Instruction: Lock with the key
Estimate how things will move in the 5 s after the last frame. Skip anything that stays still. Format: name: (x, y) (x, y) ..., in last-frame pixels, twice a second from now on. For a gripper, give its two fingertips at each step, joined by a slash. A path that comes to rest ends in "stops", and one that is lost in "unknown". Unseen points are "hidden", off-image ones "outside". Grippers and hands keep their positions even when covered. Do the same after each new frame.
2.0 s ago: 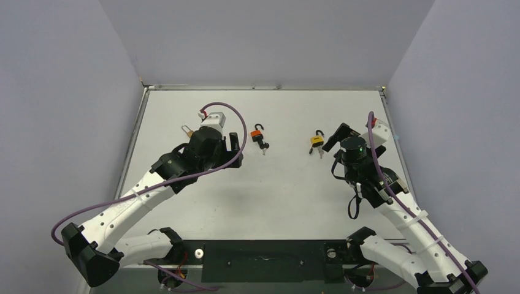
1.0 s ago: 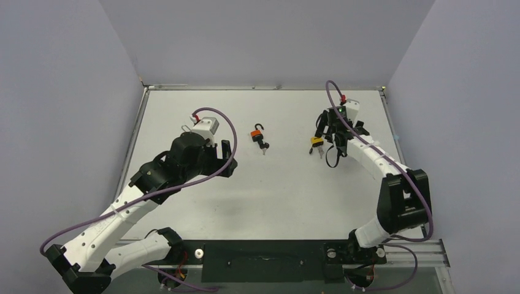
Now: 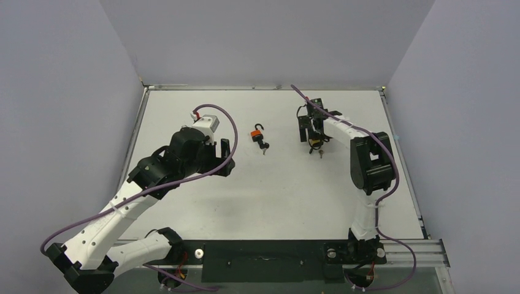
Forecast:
yellow padlock: (318, 140) hidden hidden (278, 143) (276, 157) (271, 161) (269, 160) (268, 160) (268, 161) (271, 155) (261, 141)
keys of the yellow padlock: (320, 152) (320, 152) (304, 152) (286, 163) (291, 177) (288, 181) (285, 180) (286, 179) (285, 182) (289, 175) (277, 156)
robot's left gripper: (214, 160)/(233, 163) (213, 159)/(233, 162) (219, 151)/(238, 155) (239, 126)/(253, 141) (250, 135)/(254, 156) (256, 140)/(254, 162) (259, 143)/(255, 163) (258, 149)/(255, 161) (257, 152)/(256, 157) (260, 146)/(260, 146) (253, 131)/(253, 132)
robot's right gripper: (307, 139)/(324, 137) (311, 142)/(319, 141) (293, 132)/(302, 131) (275, 153)/(281, 151) (277, 162)/(278, 160) (275, 167)/(274, 164) (273, 164)/(271, 161) (270, 162)/(269, 159) (269, 165)/(269, 161) (269, 157)/(275, 149) (290, 123)/(302, 121)

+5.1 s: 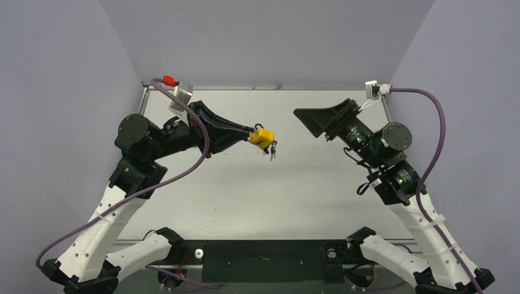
yellow padlock: (258, 137) (257, 124) (257, 115) (257, 115) (258, 116) (261, 124) (269, 140) (267, 150) stops
keys of the yellow padlock: (273, 150) (273, 132) (275, 120) hidden hidden hidden hidden hidden hidden hidden hidden
robot's left gripper: (249, 131)/(249, 131) (244, 117)/(244, 117) (243, 108)/(243, 108) (243, 108)/(243, 108) (244, 109)/(244, 109) (245, 117)/(246, 120) (244, 140)/(244, 148) (247, 146)/(247, 152) (249, 146)/(249, 150) (250, 148)/(250, 148) (257, 152)/(257, 152)
robot's right gripper: (295, 109)/(302, 110) (279, 130)/(284, 120) (265, 121)/(272, 108) (260, 121)/(264, 113) (257, 120)/(260, 115) (261, 129)/(264, 124) (274, 150)/(276, 145) (270, 155)/(272, 150) stops

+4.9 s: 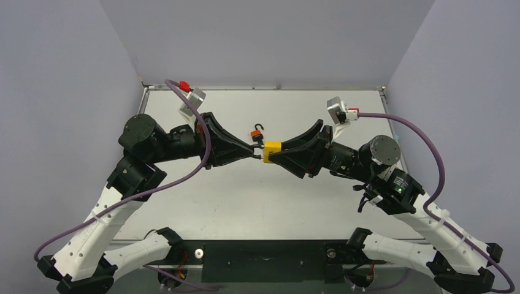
yellow padlock: (267, 152) (268, 150) (271, 147) (275, 144) (279, 141) (283, 141) (282, 139) (279, 136) (279, 150) (283, 153) (286, 142)
keys of the yellow padlock: hidden hidden hidden hidden hidden hidden hidden hidden (285, 137) (290, 139) (296, 128)
robot's left gripper: (256, 151)/(256, 151) (260, 150)/(260, 150) (264, 149)/(264, 149) (268, 144)/(268, 144) (273, 144)/(273, 144) (278, 147)/(278, 147) (282, 143)/(282, 143) (276, 134)/(278, 136) (264, 148)/(275, 153) (263, 146)/(271, 151) (272, 149)/(275, 150)
robot's right gripper: (267, 155)/(269, 150) (267, 154)/(268, 149) (269, 151)/(270, 146) (270, 147)/(271, 141) (272, 145)/(273, 139) (276, 146)/(276, 140) (278, 143)/(278, 136) (274, 136)/(278, 132) (276, 145)/(280, 144) (280, 145)/(283, 143) (284, 133)/(287, 132)

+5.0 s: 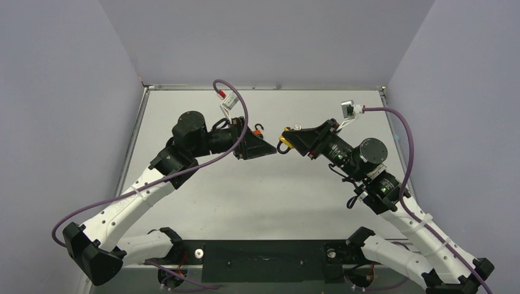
yellow padlock: (286, 141) (282, 137) (281, 136) (277, 150) (271, 160) (271, 162) (271, 162) (271, 161) (286, 148) (318, 140) (336, 143)
keys of the yellow padlock: (297, 128) (292, 125) (291, 124) (289, 143) (286, 158) (286, 160) (288, 163) (293, 159) (328, 143) (353, 138) hidden
robot's left gripper: (273, 148)/(276, 149) (277, 144)/(278, 145) (278, 144)/(278, 144) (269, 154)/(269, 154) (262, 162)/(262, 162) (262, 164)/(262, 164) (262, 164)/(262, 164) (262, 162)/(262, 162) (274, 143)/(274, 143) (315, 145)/(315, 145) (337, 139)/(337, 139)
robot's right gripper: (284, 132)/(286, 132) (280, 129)/(282, 129) (278, 128)/(281, 128) (298, 129)/(306, 123) (289, 149)/(291, 141) (285, 158)/(286, 152) (284, 156)/(284, 156) (295, 152)/(295, 152) (334, 129)/(334, 129) (362, 132)/(362, 132) (360, 140)/(360, 140)

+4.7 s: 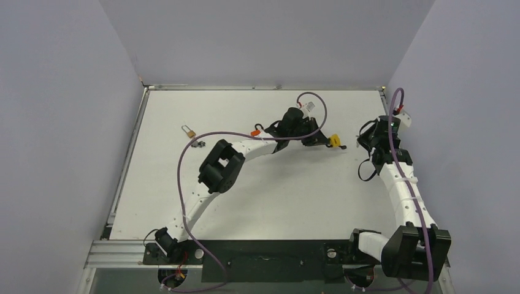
keys of the yellow padlock: (357, 141) hidden hidden hidden (343, 158) hidden hidden hidden hidden (343, 158) hidden
robot's left gripper: (329, 141)/(330, 141) (335, 146)/(335, 146) (326, 147)/(331, 144) (310, 135)/(317, 133) (274, 130)/(281, 127) (228, 135)/(236, 132) (220, 149)/(229, 146) (219, 151)/(228, 148) (219, 151)/(228, 148) (219, 150)/(228, 148) (222, 141)/(231, 139)
robot's right gripper: (362, 136)/(362, 136) (358, 142)/(358, 142) (356, 141)/(356, 141) (349, 144)/(349, 144) (333, 141)/(345, 149) (271, 121)/(287, 123) (247, 125)/(264, 124) (248, 132)/(261, 130) (249, 134)/(261, 132) (250, 135)/(259, 134) (260, 139)/(268, 138)

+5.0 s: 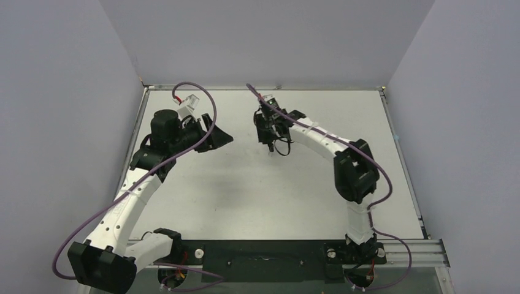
orange padlock with keys: (266, 137) (273, 145) (281, 154) (280, 158) (280, 158) (281, 158) (283, 157) (283, 148) (282, 126) (280, 114) (280, 114)
robot's left gripper: (223, 140)/(231, 138) (244, 109)/(249, 117) (258, 127)/(258, 137) (265, 141)/(264, 149) (270, 148)/(270, 152) (270, 148)/(270, 152) (273, 153)/(273, 153) (275, 144)/(275, 144) (270, 123)/(270, 124) (268, 110)/(268, 110) (267, 111)/(267, 111)
robot's right gripper: (261, 137)/(270, 136) (270, 143)/(277, 140) (278, 160)/(282, 154) (278, 165)/(280, 158) (278, 164)/(281, 157) (278, 164)/(282, 158) (279, 165)/(282, 158) (281, 153)/(293, 139) (289, 124)/(297, 110) (286, 120)/(289, 109) (282, 119)/(284, 111)

